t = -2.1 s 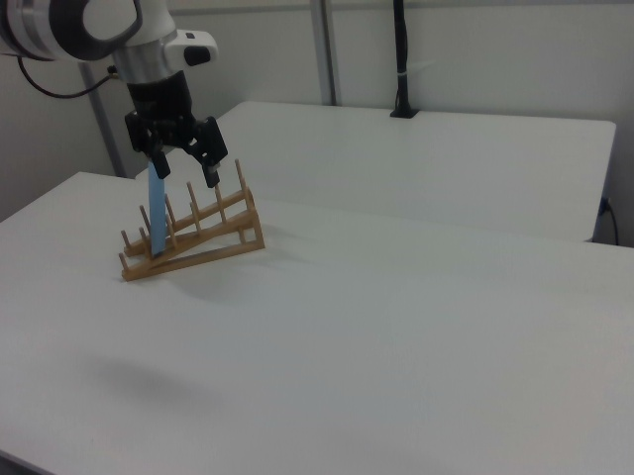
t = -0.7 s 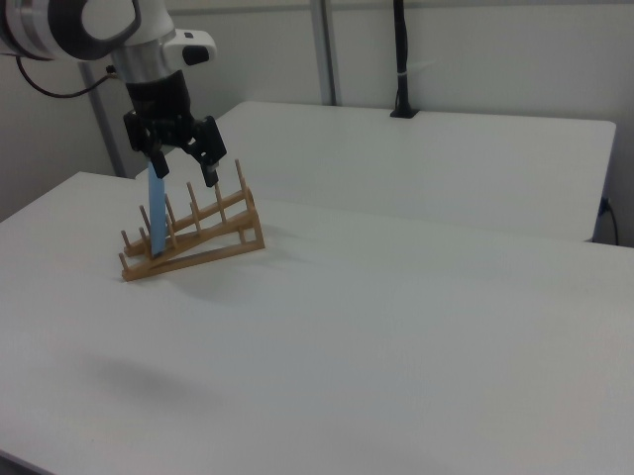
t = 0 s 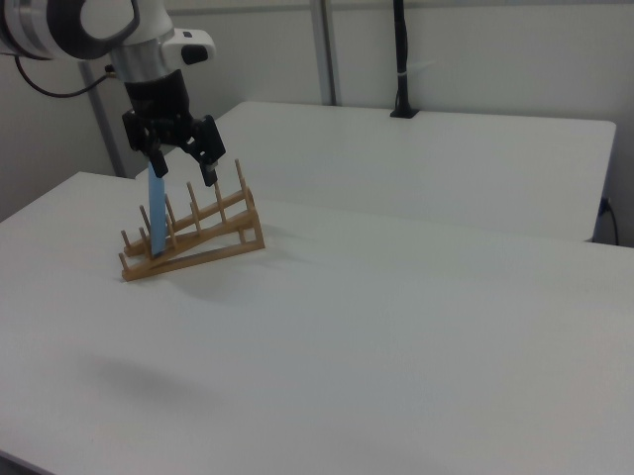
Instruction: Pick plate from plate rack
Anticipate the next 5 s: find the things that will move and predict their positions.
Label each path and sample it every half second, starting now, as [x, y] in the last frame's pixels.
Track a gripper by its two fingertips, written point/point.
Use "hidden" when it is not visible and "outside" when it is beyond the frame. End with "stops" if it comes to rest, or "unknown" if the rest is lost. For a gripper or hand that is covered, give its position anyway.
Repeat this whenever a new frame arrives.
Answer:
gripper: [211, 183]/[167, 176] [204, 182]/[159, 176] [203, 179]/[158, 177] [189, 150]/[149, 153] [161, 158]/[130, 161] [164, 181]/[140, 184] [167, 183]/[145, 184] [163, 188]/[150, 189] [156, 186]/[146, 187] [155, 183]/[148, 184] [155, 180]/[151, 180]

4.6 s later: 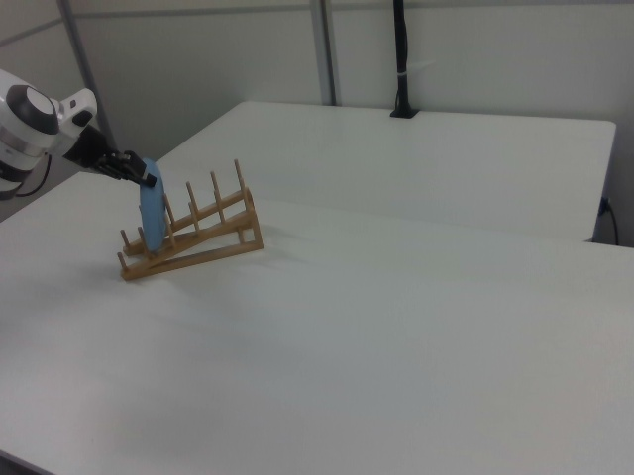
blue plate: [153, 205] [154, 195] [155, 186] [149, 172] [154, 180] [168, 207] [181, 233] [216, 279] [260, 332] [260, 339] [260, 346]
gripper: [155, 183]/[148, 183] [155, 179]/[151, 180] [156, 177]/[154, 177] [155, 170]/[153, 170] [157, 149]/[156, 149] [178, 163]/[177, 163] [216, 202]/[214, 202] [263, 274]/[261, 274] [315, 329]/[312, 329] [316, 346]/[311, 345] [338, 336]/[302, 329]

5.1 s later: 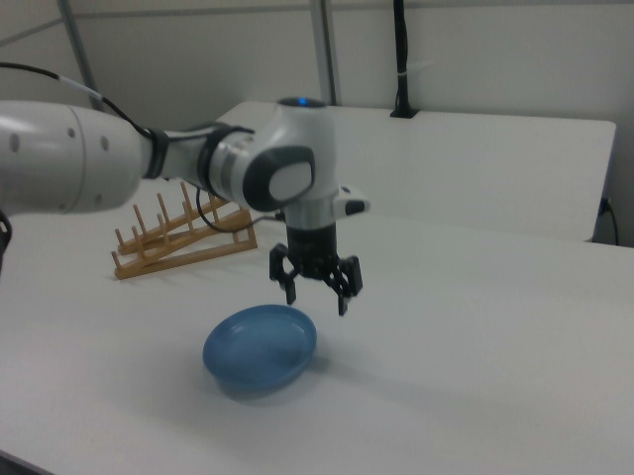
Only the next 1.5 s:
gripper: [343, 318]/[297, 309] [295, 239]/[251, 228] [237, 191]/[199, 177] [230, 181]/[186, 172]

